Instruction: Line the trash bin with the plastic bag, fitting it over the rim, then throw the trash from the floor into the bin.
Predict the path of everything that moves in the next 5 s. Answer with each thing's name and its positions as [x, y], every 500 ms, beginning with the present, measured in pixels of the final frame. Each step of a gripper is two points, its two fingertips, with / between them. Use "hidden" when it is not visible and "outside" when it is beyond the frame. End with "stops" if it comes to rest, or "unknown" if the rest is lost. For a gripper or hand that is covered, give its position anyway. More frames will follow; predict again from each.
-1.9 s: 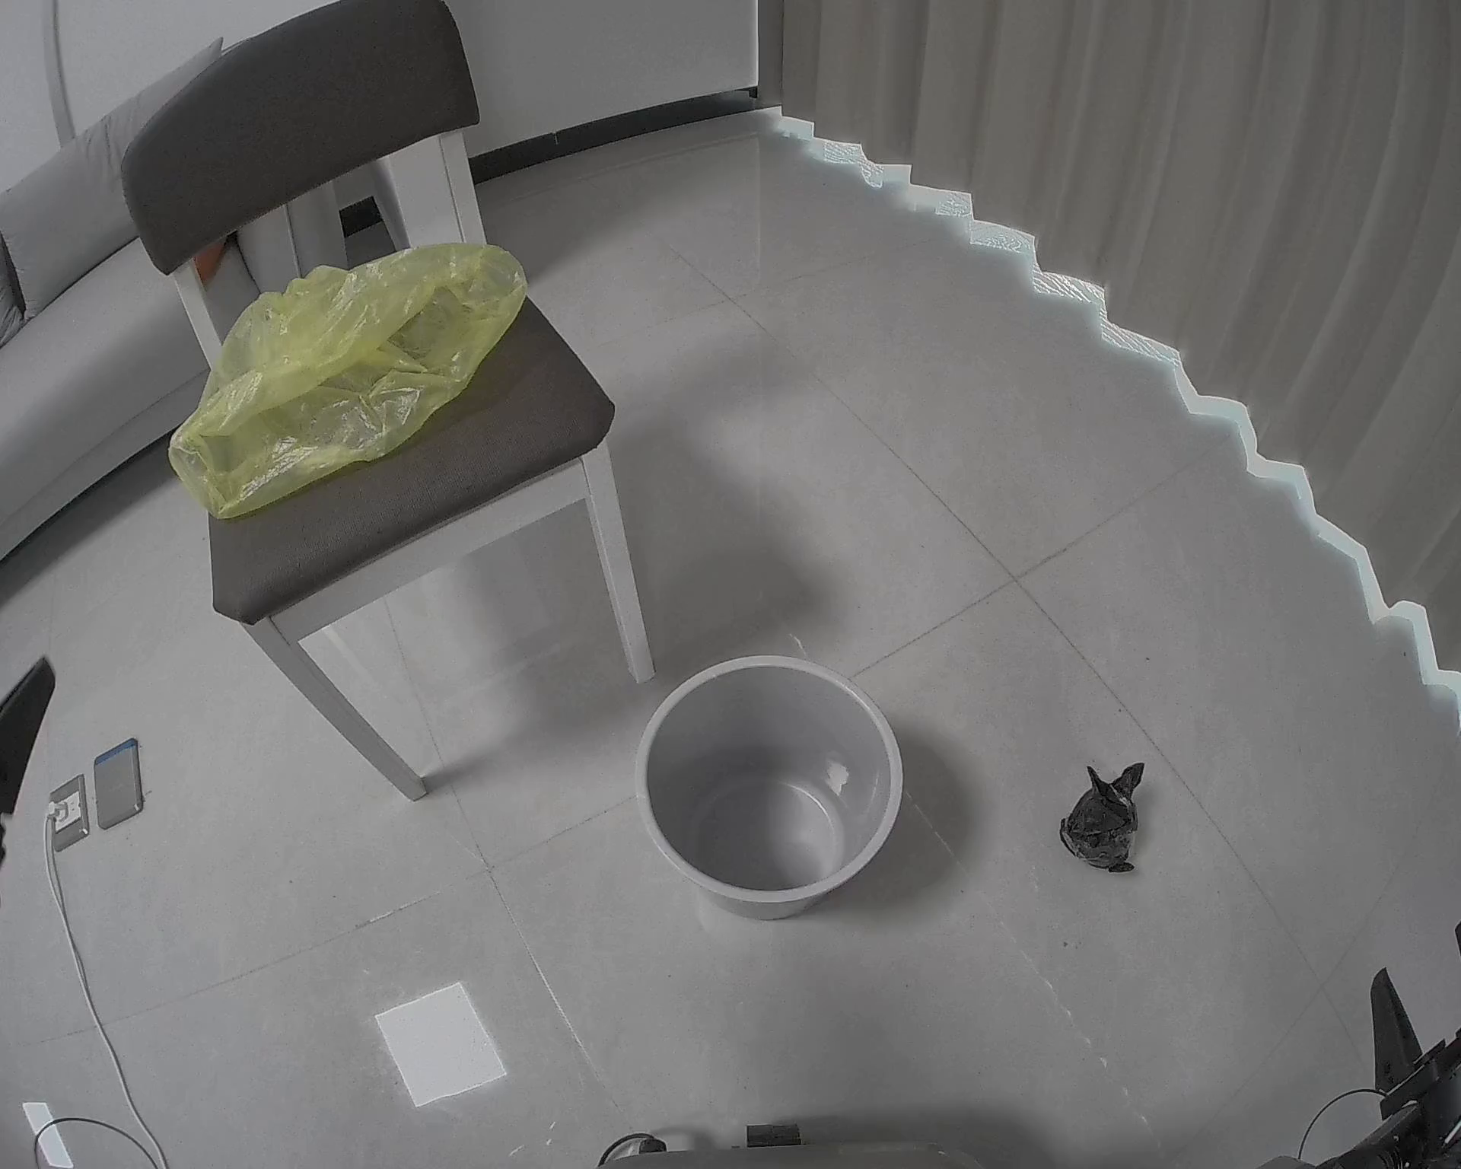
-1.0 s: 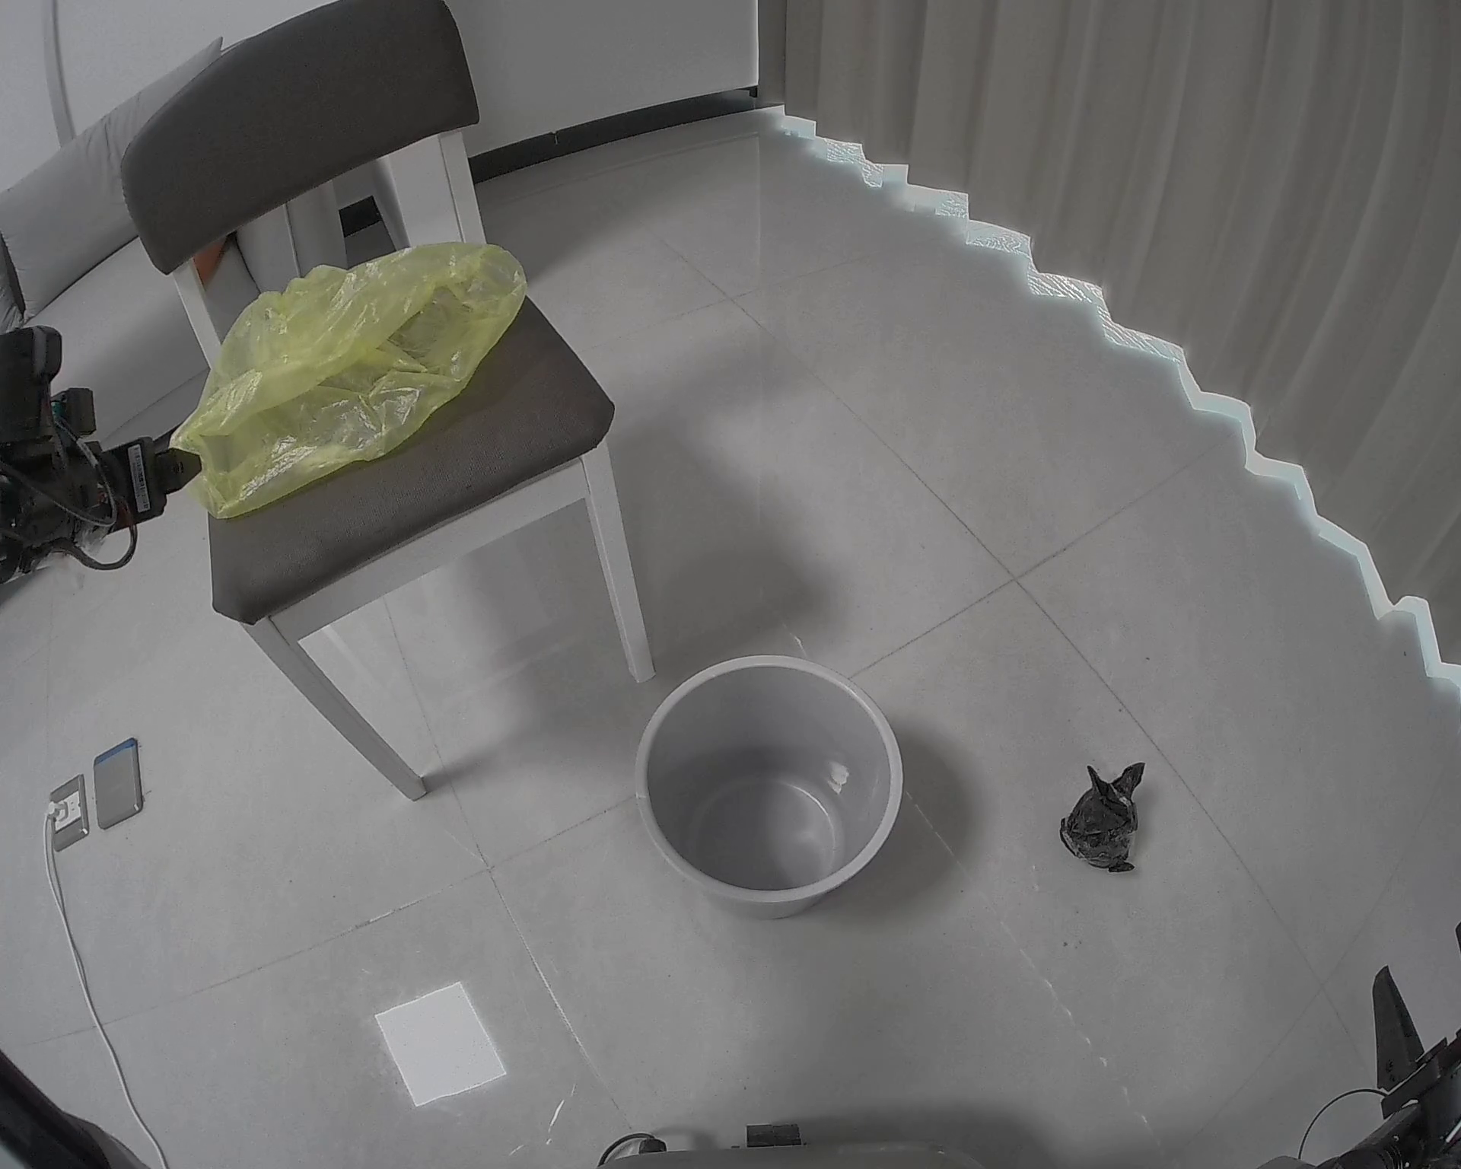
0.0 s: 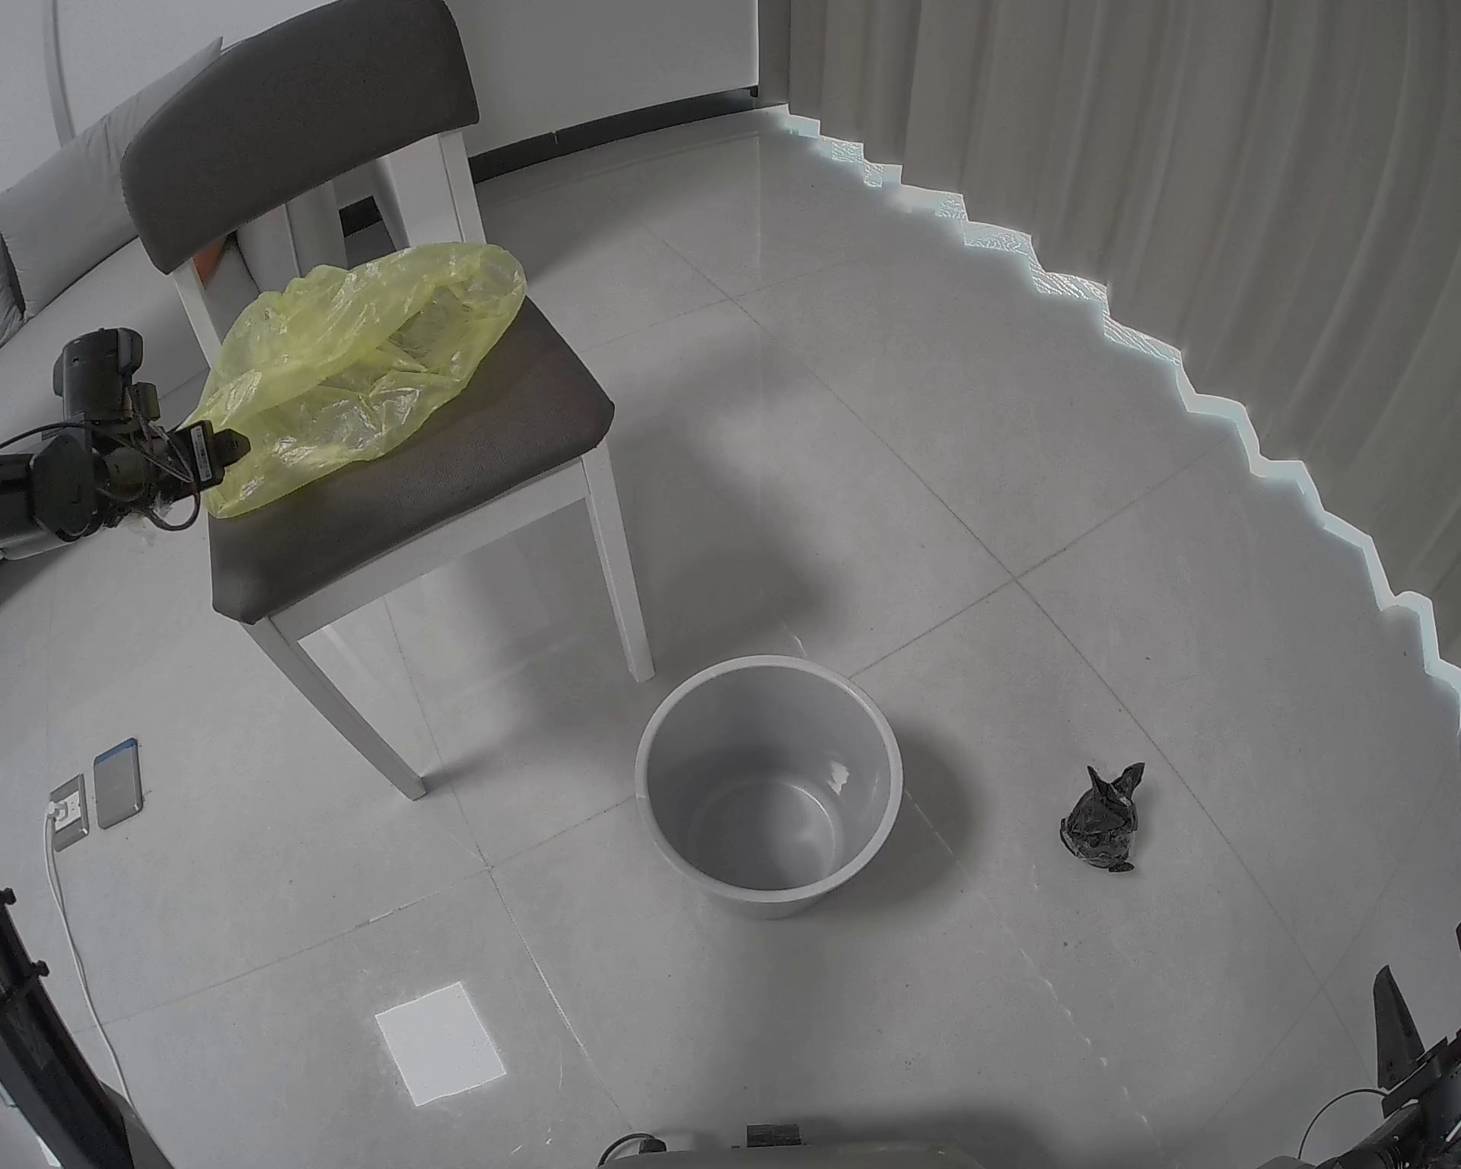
yellow plastic bag: [347, 374] [347, 374] [342, 377] [364, 364] [385, 350] [445, 381] [629, 502] [764, 680] [822, 902] [869, 959] [831, 932]
robot's left gripper: [165, 490]/[246, 457] [151, 498]/[228, 462] [187, 477]/[191, 475] [228, 370]/[233, 367] [282, 194]/[287, 192] [301, 113]/[306, 114] [462, 278]/[464, 291] [647, 776]/[645, 796] [686, 915]/[682, 932] [688, 915]/[684, 932] [616, 782]/[614, 796]
robot's right gripper: [1389, 967]/outside [1389, 967]/outside [1390, 966]/outside [1433, 929]/outside outside [1424, 627]/outside [1344, 507]/[1398, 497] [1323, 404]/[1375, 409] [1206, 507]/[1271, 491] [1185, 803]/[1253, 730] [1250, 987]/[1308, 870]

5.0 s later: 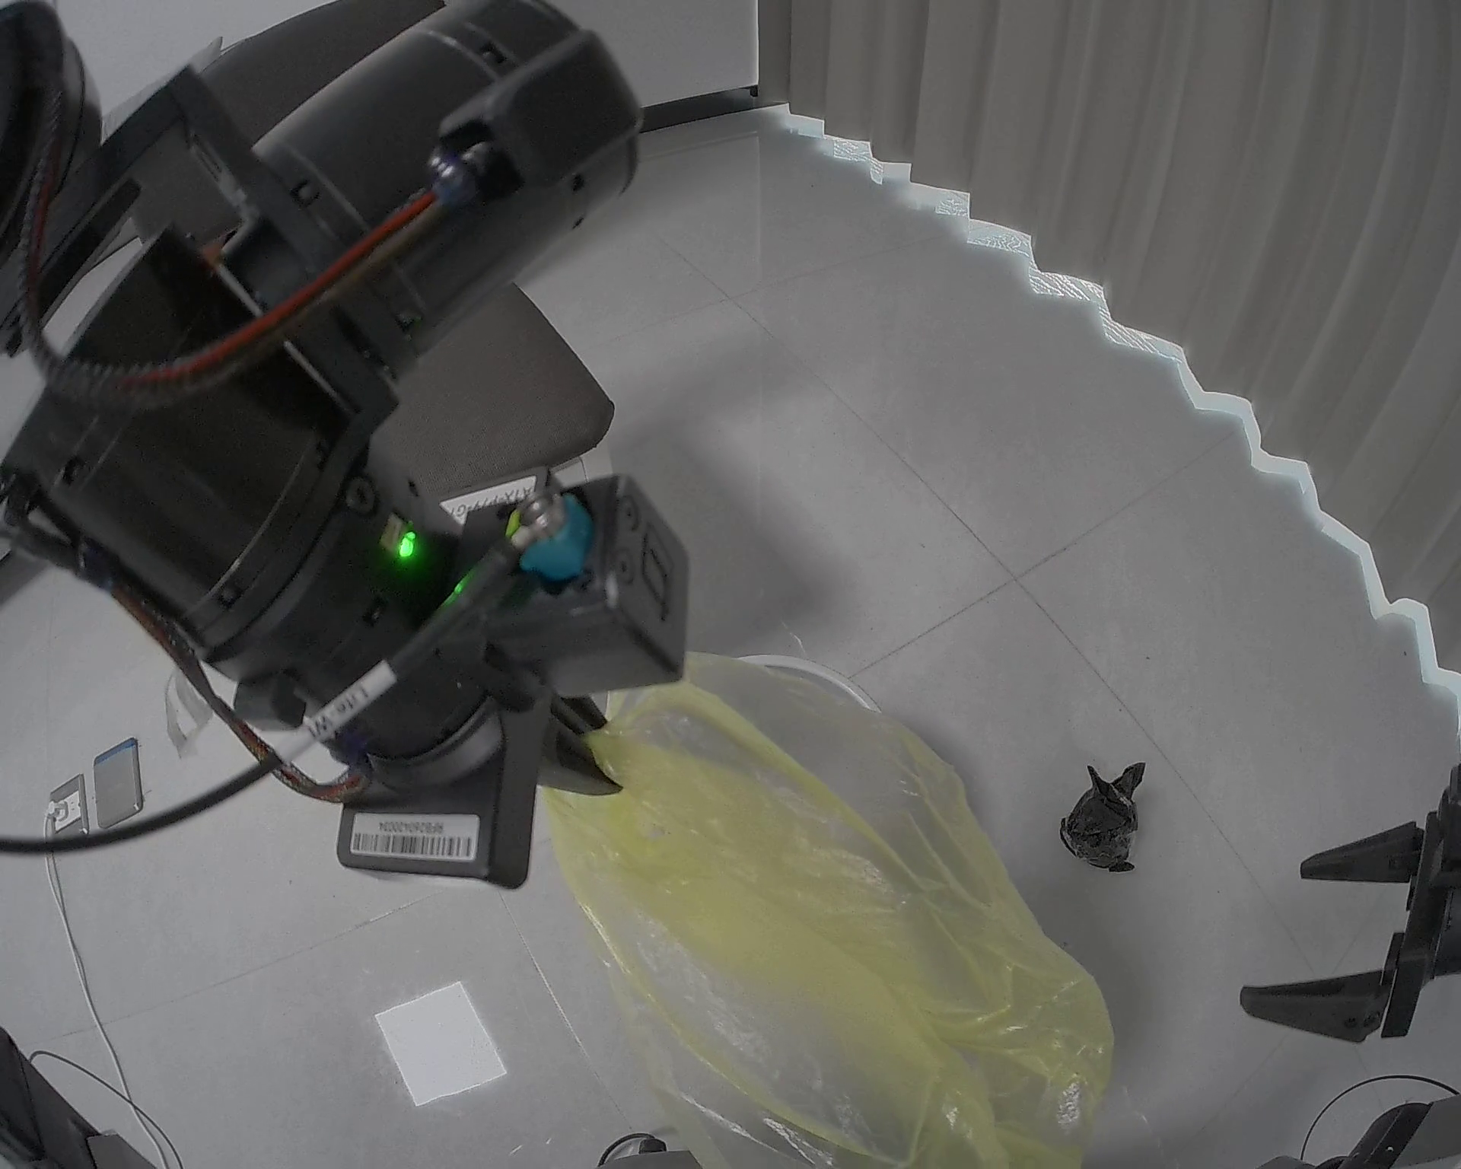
yellow plastic bag: [831, 932] [740, 902] [648, 932] [642, 788] [667, 676] [712, 614] [742, 580] [763, 557] [787, 584] [822, 667] [826, 731]
robot's left gripper: [616, 782]/[614, 796] [572, 732]/[572, 745] [385, 839]/[389, 849] [457, 497]/[463, 505] [431, 313]/[437, 319] [487, 206]/[494, 210] [539, 133]/[547, 136] [555, 118]/[563, 120] [557, 157]/[565, 159] [584, 412]/[592, 416] [632, 570]/[638, 572]
robot's right gripper: [1250, 987]/[1308, 870] [1229, 1068]/[1289, 938] [1228, 1064]/[1291, 936] [1218, 1042]/[1285, 914] [1170, 865]/[1247, 765] [1109, 922]/[1193, 809] [1026, 913]/[1122, 802] [958, 901]/[1062, 796] [1013, 848]/[1018, 843] [1031, 798]/[1036, 795] [993, 794]/[997, 791]

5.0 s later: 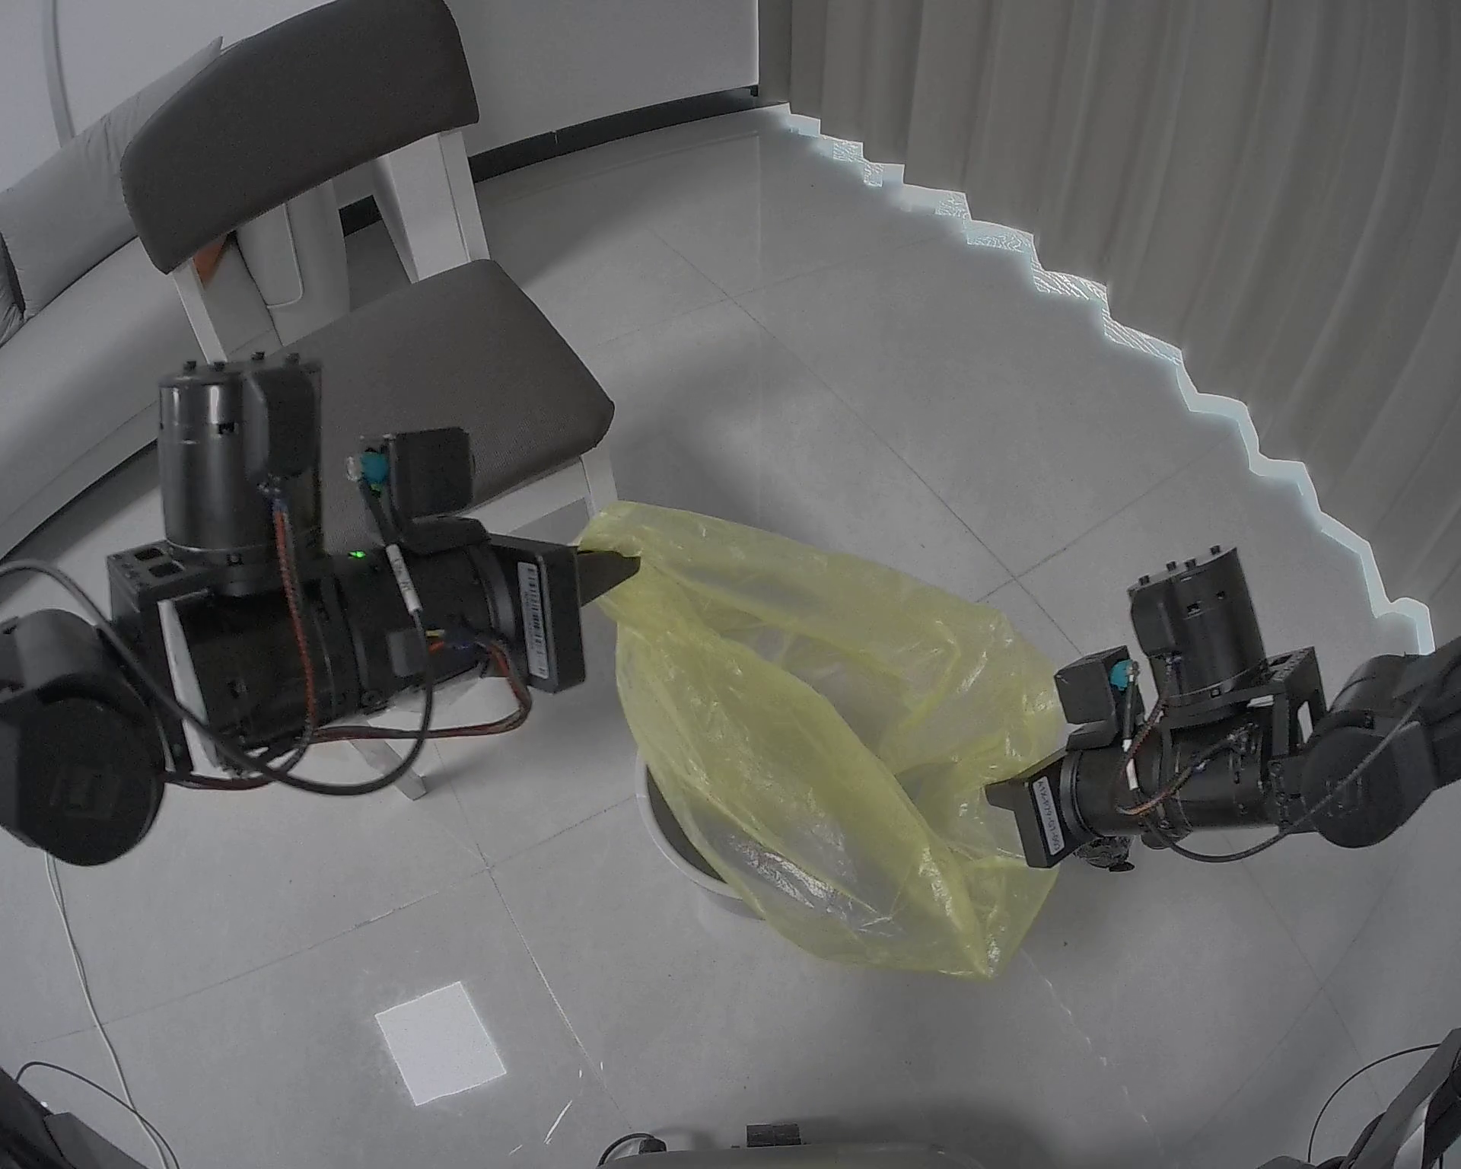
yellow plastic bag: [826, 731] [813, 747] [783, 765] [783, 790] stops
robot's left gripper: [632, 570]/[638, 572] [653, 630]/[659, 632] [602, 679]/[608, 679] [583, 730]/[588, 730] [606, 750]/[611, 750] [608, 740]/[613, 740] [551, 744]/[641, 745] [500, 729]/[589, 727] [519, 699]/[610, 698] [521, 692]/[612, 691] [541, 680]/[632, 680]
robot's right gripper: [993, 794]/[997, 791] [924, 776]/[929, 774] [903, 777]/[907, 775] [925, 785]/[930, 783] [916, 805]/[921, 803] [899, 766]/[992, 733] [850, 703]/[944, 674] [837, 719]/[926, 689] [904, 690]/[908, 688] [936, 677]/[941, 675] [905, 711]/[910, 709]

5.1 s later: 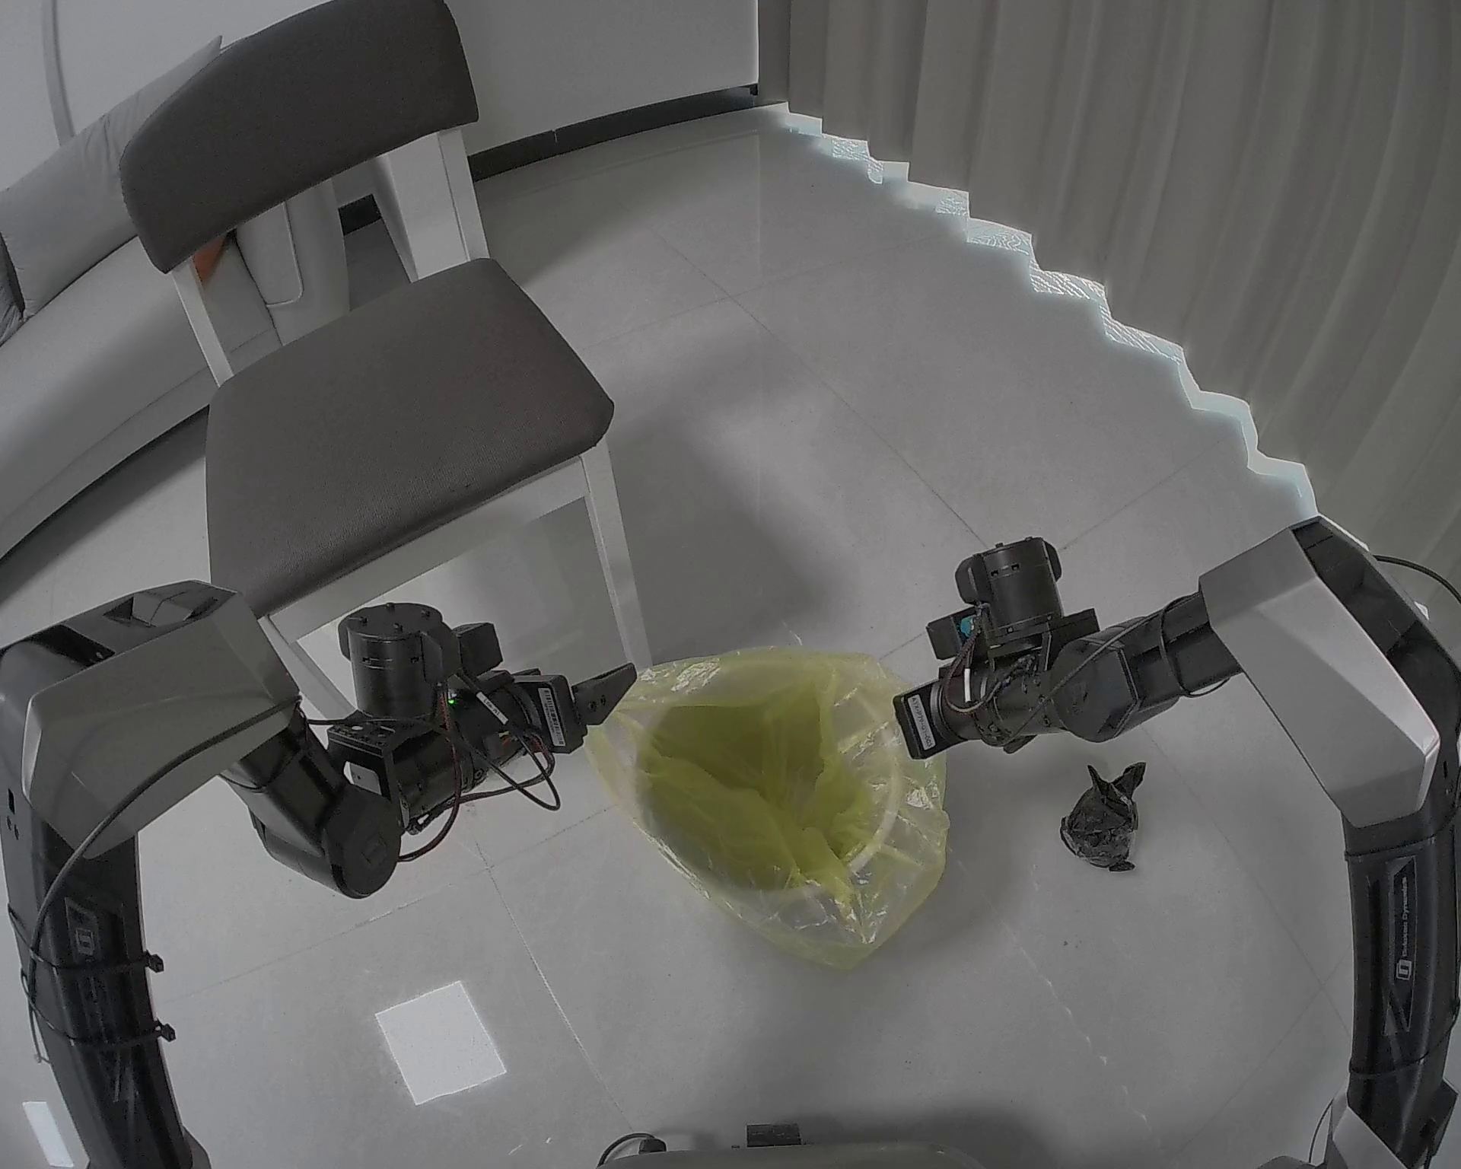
yellow plastic bag: [781, 795] [781, 788] [783, 788] [781, 787] [780, 781] [776, 768] [777, 783] [778, 798] [778, 771] [776, 765] [771, 778]
robot's left gripper: [542, 681]/[633, 681] [551, 670]/[642, 672] [584, 707]/[670, 716] [623, 704]/[627, 704] [630, 699]/[634, 700] [626, 670]/[630, 670] [631, 703]/[636, 703] [619, 734]/[623, 735] [613, 697]/[617, 697] [617, 687]/[621, 687] [611, 708]/[615, 708]
robot's right gripper: [901, 718]/[915, 712] [892, 702]/[985, 667] [930, 691]/[1026, 654] [910, 699]/[1005, 662] [892, 758]/[970, 724] [914, 718]/[918, 717] [928, 736]/[932, 735] [935, 775]/[940, 773] [949, 720]/[953, 719] [951, 706]/[955, 705] [950, 750]/[954, 748]

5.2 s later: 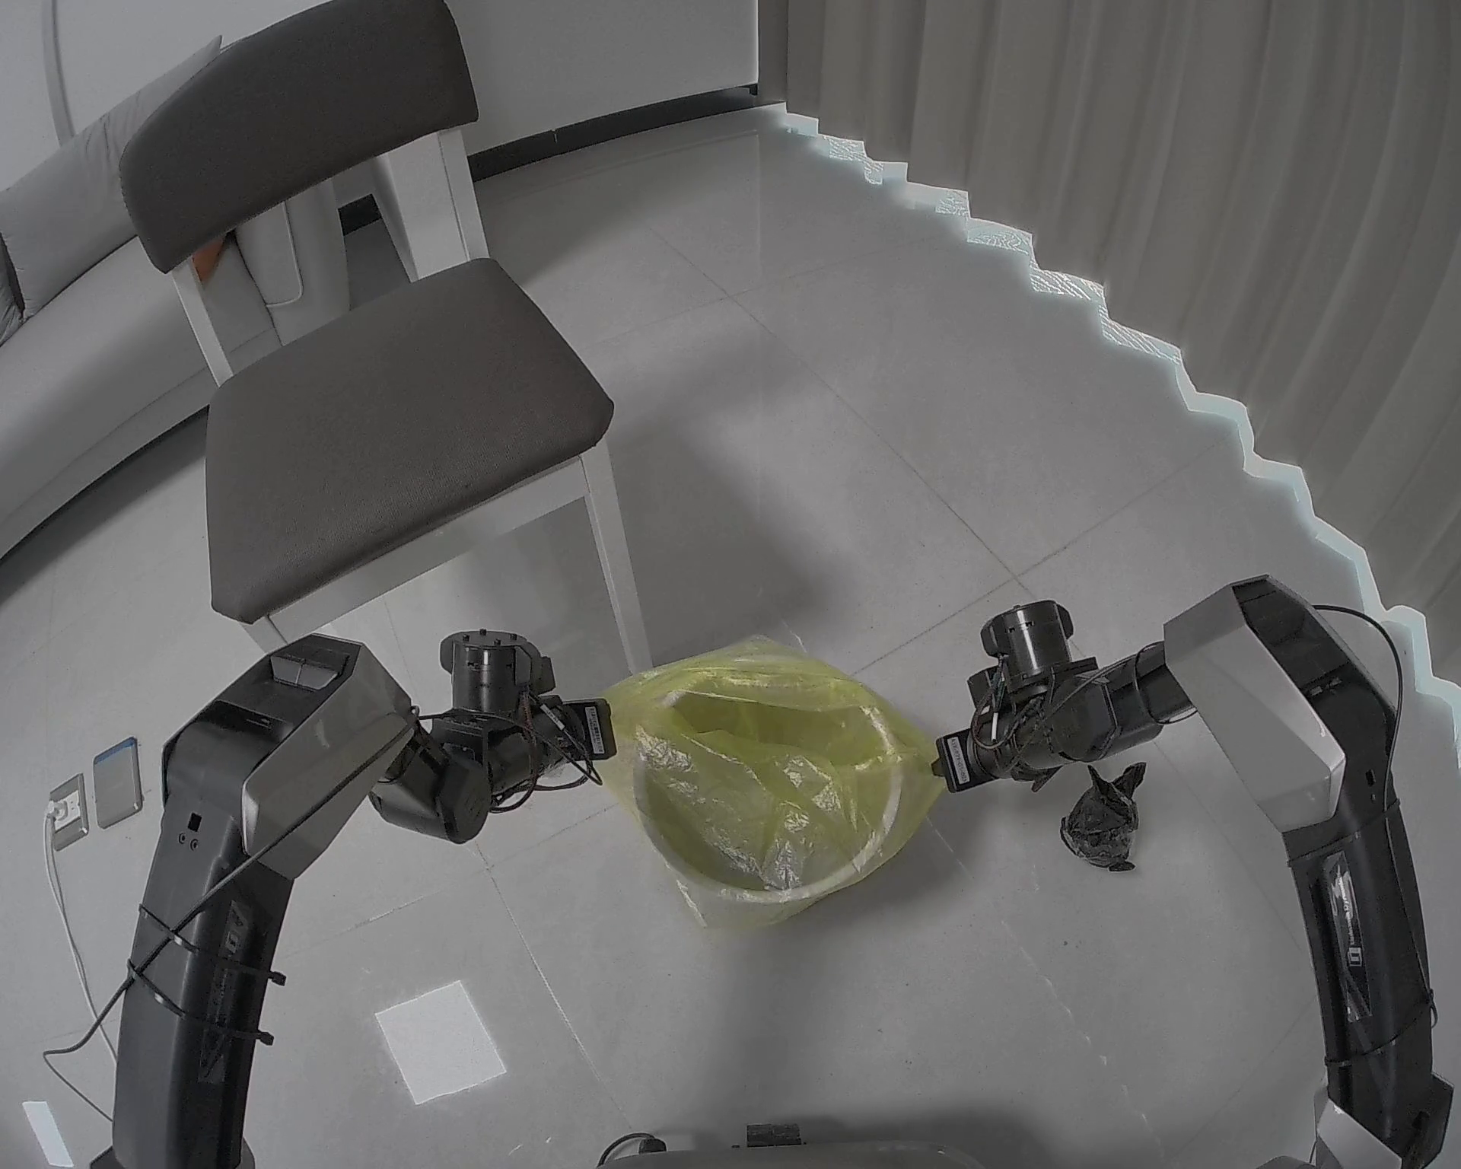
yellow plastic bag: [769, 779] [769, 779] [765, 785] [760, 788] [758, 788] [758, 788] [757, 798] [754, 807] [752, 814] [757, 811] [767, 801]
robot's left gripper: [606, 716]/[610, 716] [593, 709]/[597, 709] [542, 728]/[622, 723] [502, 721]/[584, 716] [496, 718]/[579, 713] [499, 716]/[582, 712] [516, 718]/[600, 716] [524, 728]/[608, 726] [508, 741]/[590, 736] [531, 752]/[612, 749] [540, 744]/[620, 739]
robot's right gripper: [938, 768]/[975, 757] [933, 727]/[1019, 703] [860, 744]/[955, 704] [783, 784]/[879, 733] [758, 815]/[850, 764] [798, 818]/[816, 807] [803, 867]/[807, 864] [776, 914]/[780, 911] [763, 940]/[768, 936] [772, 959]/[776, 955] [775, 957]/[812, 927]

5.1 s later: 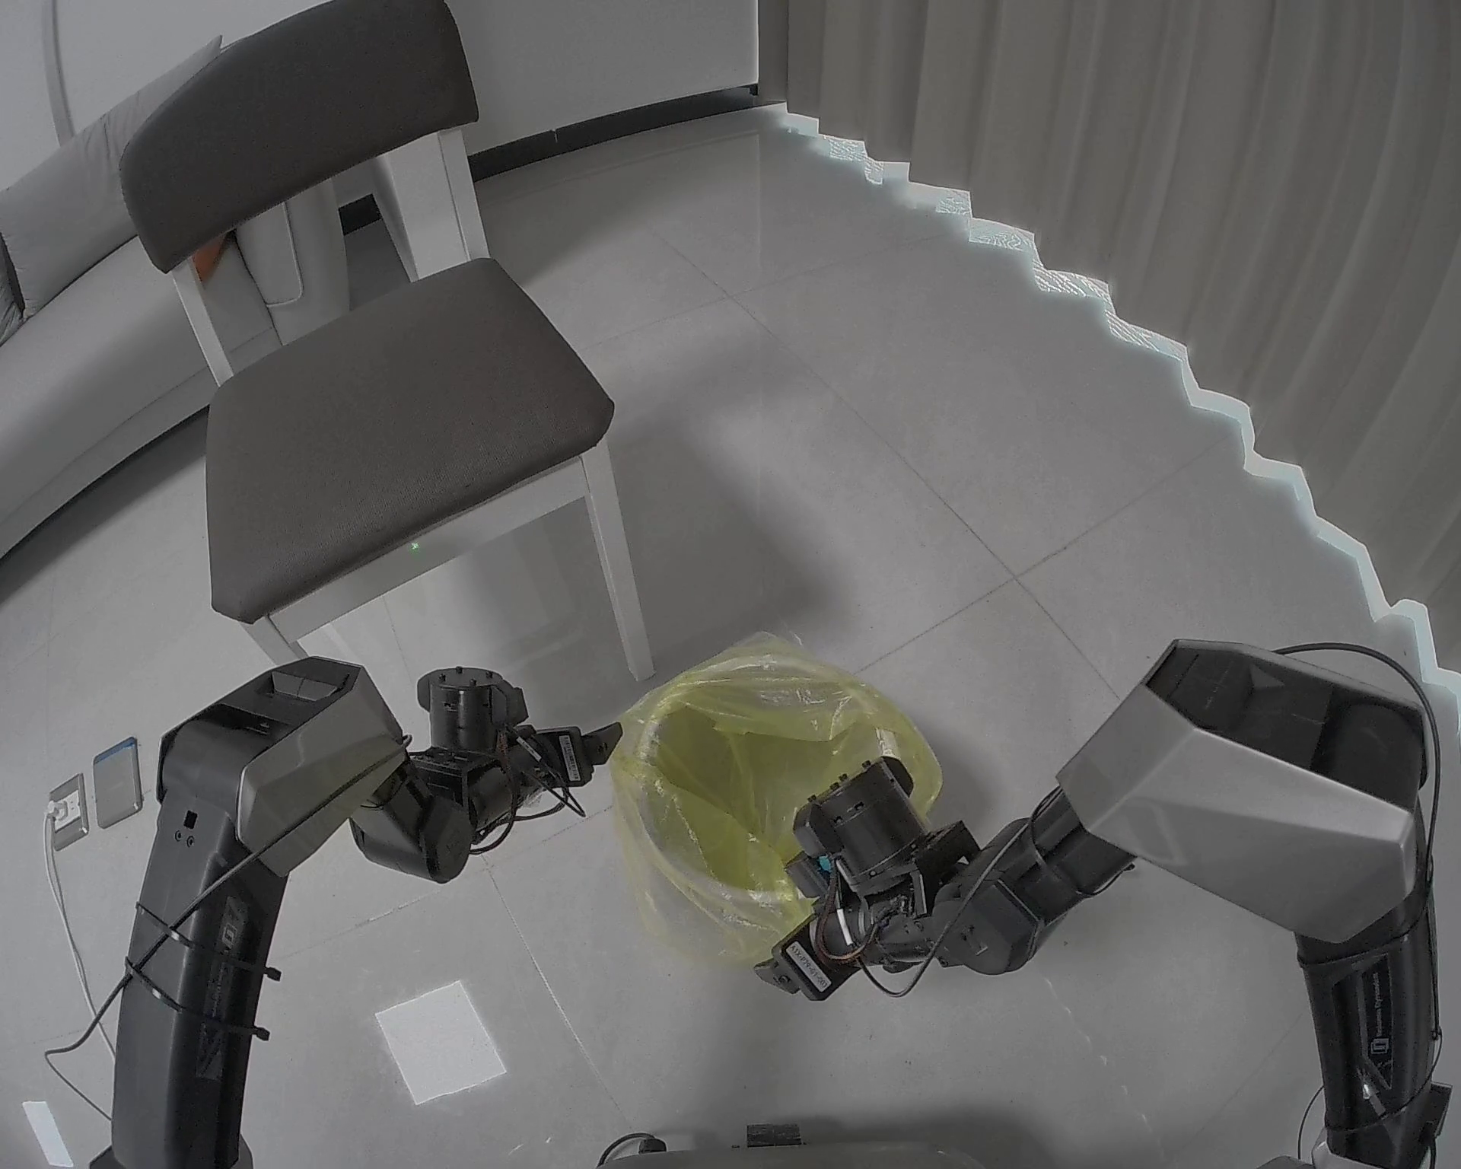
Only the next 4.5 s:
robot's left gripper: [540, 742]/[620, 736] [534, 716]/[615, 708] [515, 697]/[597, 685] [506, 688]/[590, 675] [507, 690]/[591, 678] [513, 690]/[597, 679] [514, 693]/[599, 682] [515, 693]/[600, 682] stops
robot's right gripper: [763, 968]/[832, 911] [825, 881]/[919, 814] [851, 733]/[946, 689] [871, 722]/[960, 689] [915, 738]/[1001, 708] [907, 760]/[992, 728] [900, 762]/[975, 734] [937, 746]/[941, 744] [942, 741]/[946, 740] [934, 796]/[938, 794]

